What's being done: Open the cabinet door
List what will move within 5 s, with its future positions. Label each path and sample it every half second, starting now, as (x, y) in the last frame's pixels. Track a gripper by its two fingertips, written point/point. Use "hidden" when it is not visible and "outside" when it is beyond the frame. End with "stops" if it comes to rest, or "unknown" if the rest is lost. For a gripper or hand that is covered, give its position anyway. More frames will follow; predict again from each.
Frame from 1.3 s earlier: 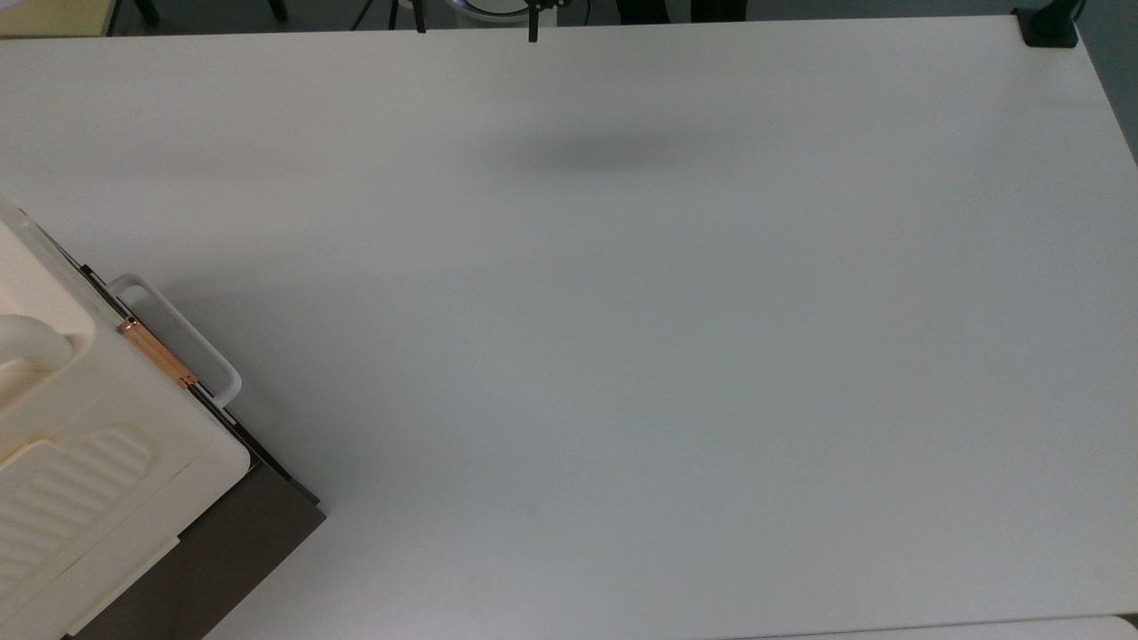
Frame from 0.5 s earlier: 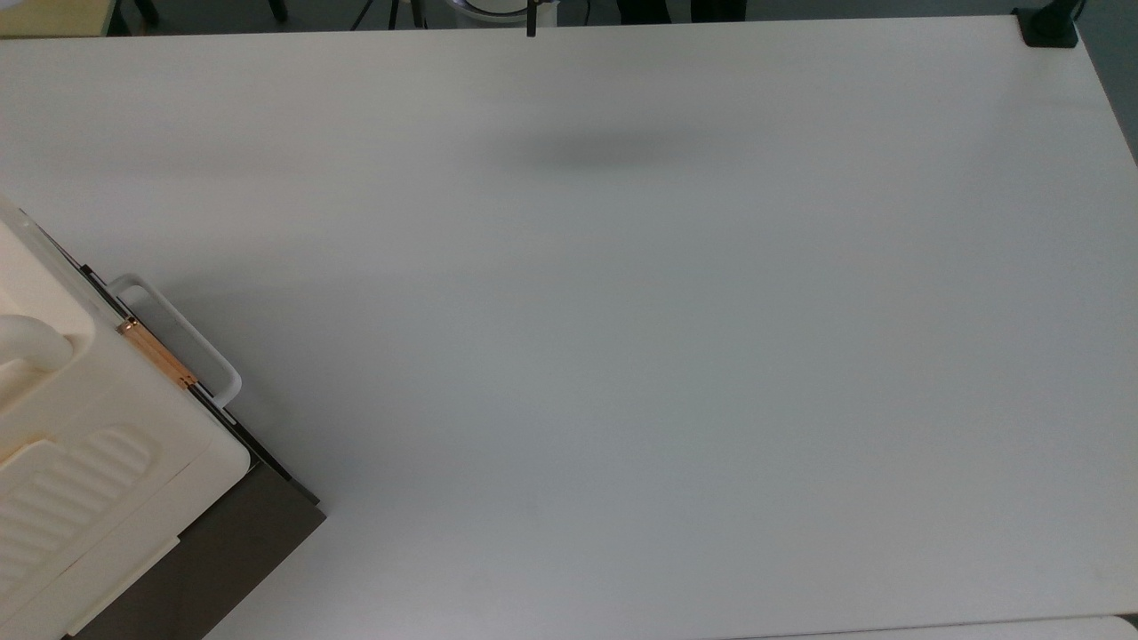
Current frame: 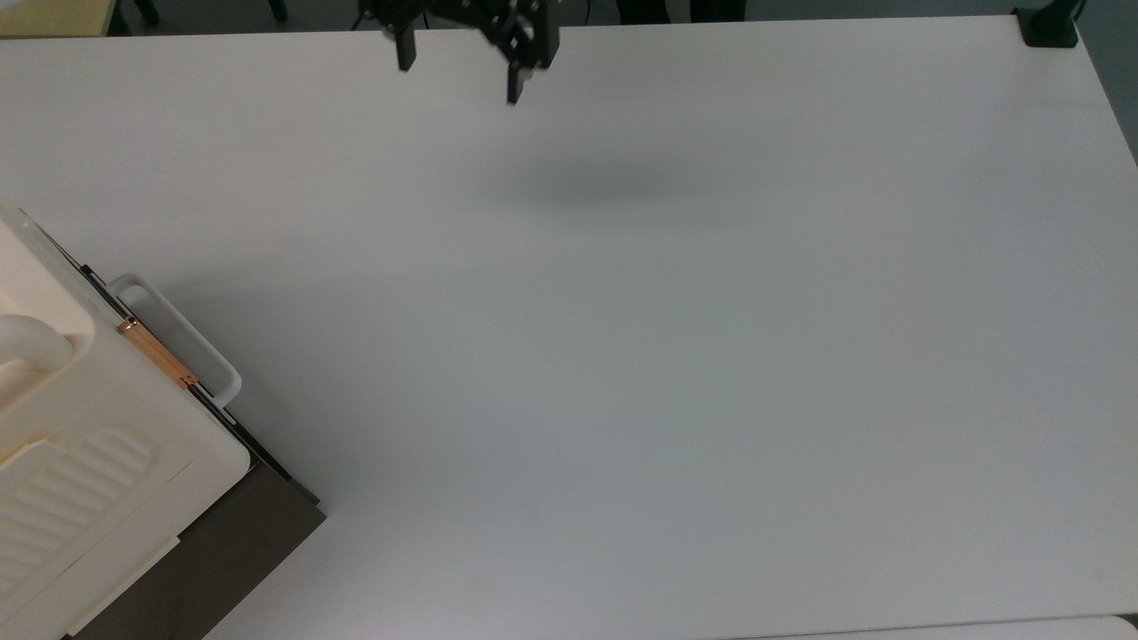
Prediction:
cream cabinet door with copper handle: (87, 290) (87, 290) (87, 290) (87, 290) (87, 290) (87, 290) (86, 293) (86, 294) (105, 259) (126, 217) (135, 196)
gripper: (414, 68)/(513, 98) (272, 135)/(358, 188) (172, 200)/(248, 258) (153, 266)/(203, 327) (143, 295)/(194, 353) (134, 316)/(188, 368) (126, 335)/(169, 372) (143, 351)/(156, 362) (195, 305)/(211, 319) (271, 205)/(332, 256) (346, 94)/(438, 150)

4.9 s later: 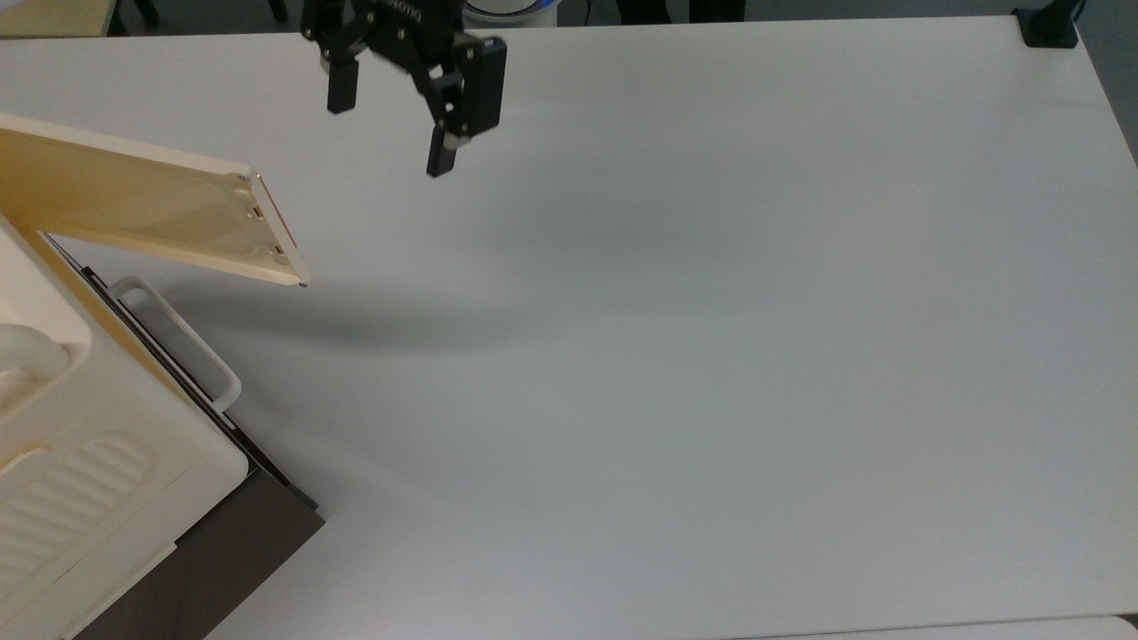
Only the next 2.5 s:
cream cabinet door with copper handle: (135, 197) (136, 194) (137, 191) (137, 169) (135, 103) (117, 79)
gripper: (346, 112)/(434, 170) (288, 106)/(389, 152) (124, 188)/(207, 244) (132, 165)/(230, 221) (231, 90)/(340, 131) (385, 30)/(495, 39)

